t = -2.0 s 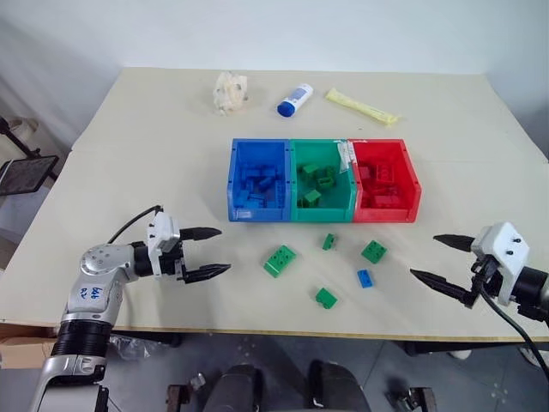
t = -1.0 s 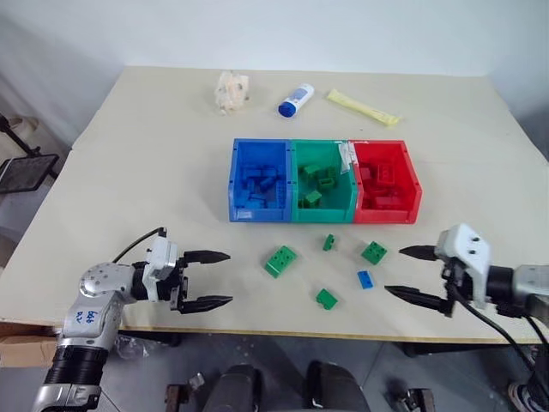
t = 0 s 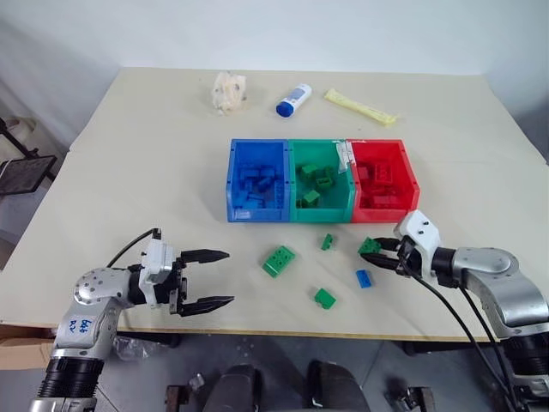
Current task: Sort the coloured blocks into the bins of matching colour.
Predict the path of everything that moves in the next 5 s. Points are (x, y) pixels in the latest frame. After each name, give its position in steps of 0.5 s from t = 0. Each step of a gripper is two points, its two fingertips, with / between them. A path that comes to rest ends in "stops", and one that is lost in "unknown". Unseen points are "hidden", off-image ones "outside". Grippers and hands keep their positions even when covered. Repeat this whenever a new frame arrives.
square green block: (370, 248) (344, 189) (330, 182) stops
small green block: (325, 298) (325, 298) (325, 298) (325, 298) (325, 298) (325, 298) (322, 288) (326, 221) (322, 197) (325, 197) (327, 198)
left gripper: (229, 255)/(234, 298) (237, 245)/(241, 287) (239, 238)/(243, 280) (238, 238)/(241, 279) (239, 247)/(242, 291) (241, 259)/(243, 305) (240, 258)/(242, 305) (243, 249)/(246, 294) (248, 242)/(251, 285) (246, 240)/(248, 283) (244, 239)/(245, 280)
right gripper: (371, 240)/(360, 254) (346, 178)/(335, 196) (350, 171)/(333, 202) (411, 234)/(397, 272) (384, 264)/(376, 304) (331, 282)/(330, 324) (319, 283)/(317, 297) (326, 215)/(322, 224) (336, 170)/(327, 190) (368, 200)/(358, 228) (400, 231)/(388, 266)

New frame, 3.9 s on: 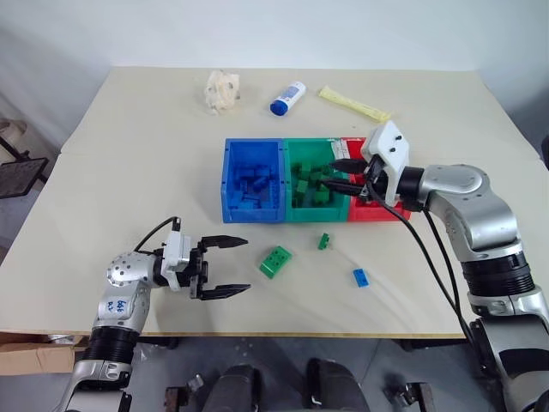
small blue block: (365, 278) (365, 278) (365, 278) (365, 278) (365, 278) (365, 275) (326, 216) (274, 188) (253, 185) stops
right gripper: (329, 164)/(321, 182) (362, 194)/(351, 220) (394, 225)/(382, 258) (409, 252)/(396, 290) (365, 263)/(355, 289) (362, 267)/(357, 282) (326, 208)/(320, 226) (286, 161)/(272, 188) (307, 176)/(293, 209) (348, 211)/(337, 246) (357, 223)/(344, 257)

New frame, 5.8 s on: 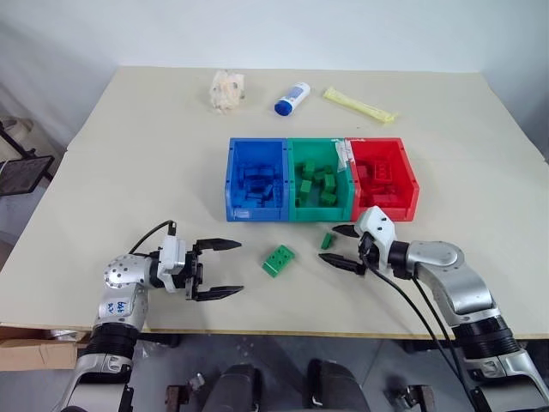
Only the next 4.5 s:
thin green block: (328, 241) (323, 237) (318, 219) (315, 207) (312, 196) (312, 196) (312, 196) (316, 196) (321, 197) (321, 197)
long green block: (279, 261) (279, 261) (279, 261) (279, 261) (279, 261) (279, 261) (284, 259) (306, 222) (326, 177) (320, 186)
left gripper: (242, 245)/(244, 288) (240, 245)/(244, 288) (227, 251)/(233, 292) (212, 257)/(220, 298) (196, 264)/(208, 304) (246, 252)/(259, 287) (282, 246)/(292, 272) (300, 215)/(309, 232) (297, 176)/(311, 199) (243, 201)/(256, 234)
right gripper: (331, 228)/(318, 255) (327, 230)/(317, 244) (335, 220)/(327, 241) (347, 218)/(343, 248) (360, 216)/(359, 256) (355, 219)/(353, 259) (358, 220)/(353, 260) (376, 213)/(364, 253) (392, 209)/(377, 248) (402, 214)/(389, 252)

